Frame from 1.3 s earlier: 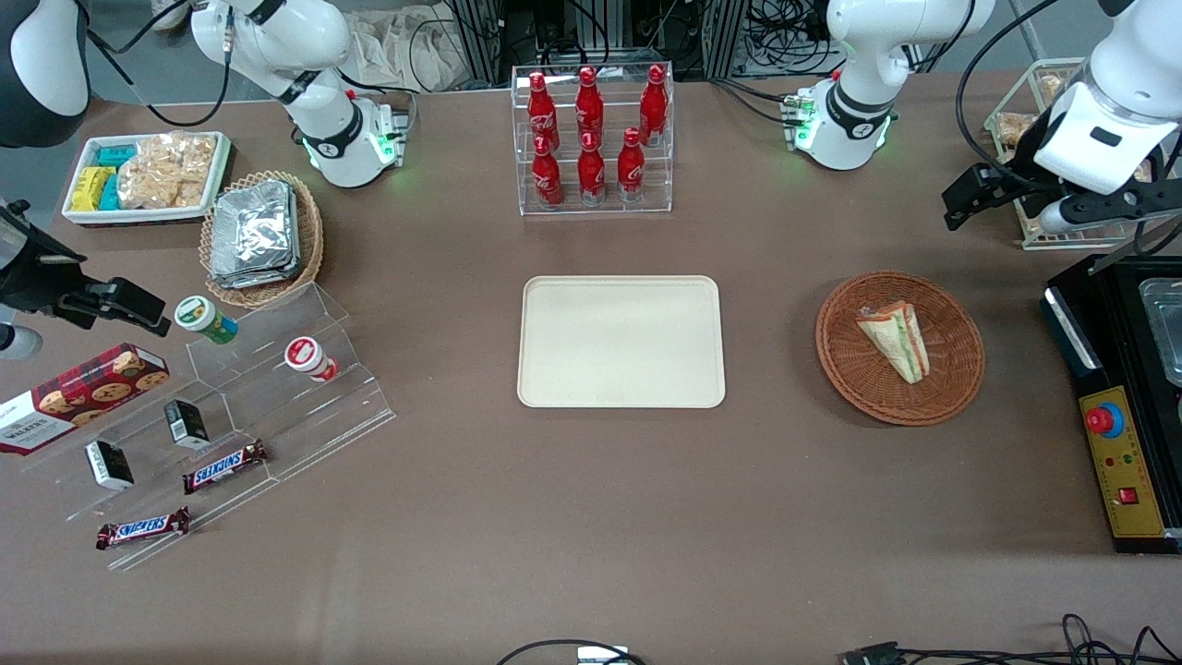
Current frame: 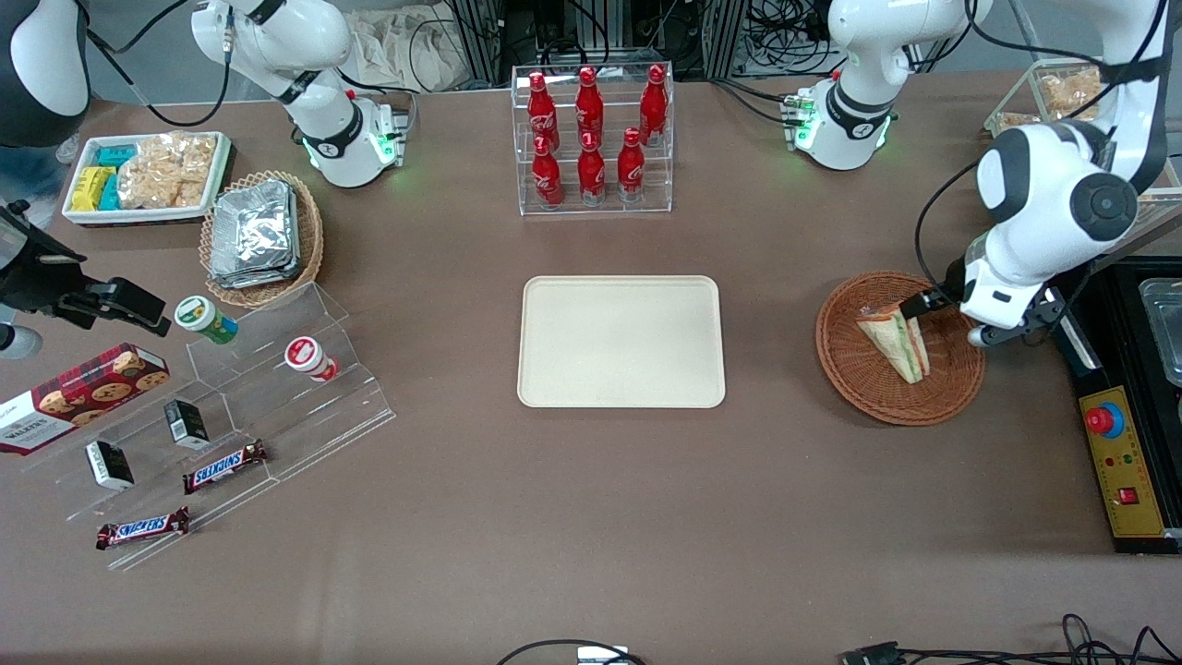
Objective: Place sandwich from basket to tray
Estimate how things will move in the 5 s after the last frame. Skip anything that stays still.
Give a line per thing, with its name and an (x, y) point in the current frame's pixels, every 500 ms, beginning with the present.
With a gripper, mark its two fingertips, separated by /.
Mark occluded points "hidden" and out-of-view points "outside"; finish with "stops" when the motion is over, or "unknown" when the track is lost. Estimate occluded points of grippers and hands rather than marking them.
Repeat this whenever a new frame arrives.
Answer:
wrapped triangular sandwich: (898, 340) (898, 340) (898, 340) (919, 326) (951, 284) (959, 252) (798, 257) (726, 276) (694, 327) (690, 338) (689, 341)
gripper: (906, 315)/(952, 296) (891, 332)/(934, 314) (887, 335)/(914, 323) (903, 332)/(912, 328) (951, 271)/(961, 268) (960, 230)/(973, 228) (791, 219)/(803, 220) (714, 230)/(725, 230) (686, 292)/(695, 293) (683, 315)/(692, 316) (689, 325)/(698, 325)

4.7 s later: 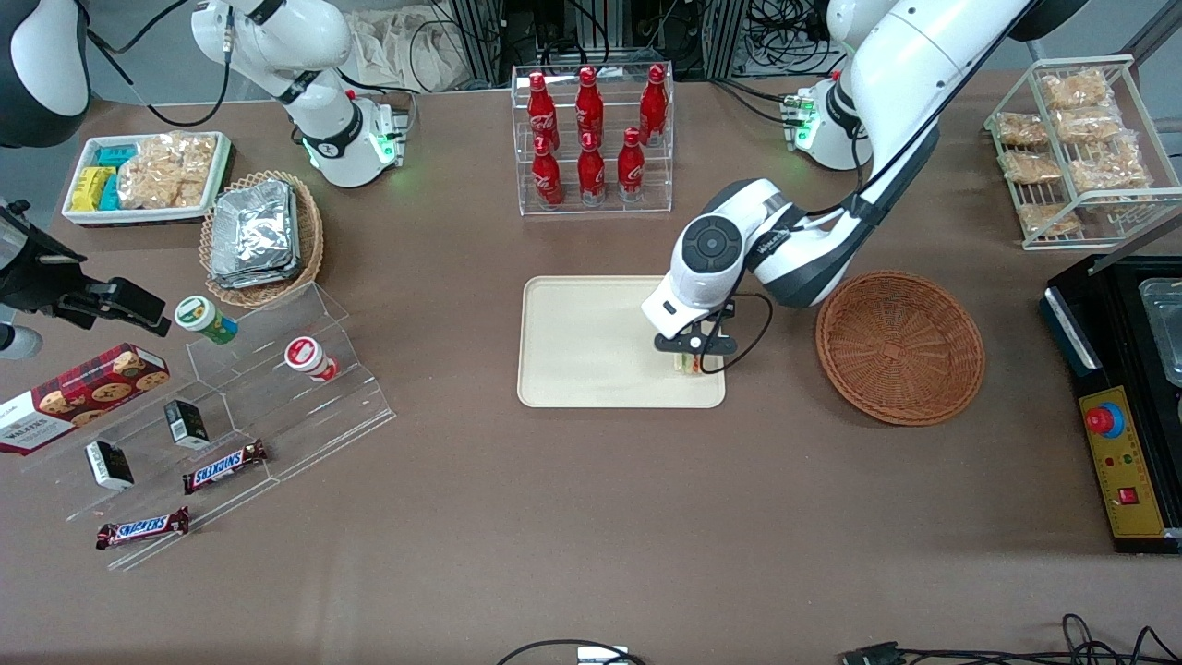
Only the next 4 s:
gripper: (686, 320)/(694, 321) (689, 326)/(697, 327) (681, 327)/(707, 328) (671, 325)/(720, 327) (670, 330)/(719, 329) (706, 316)/(767, 304) (828, 278)/(898, 260) (941, 255)/(1014, 241) (983, 253)/(1056, 242)

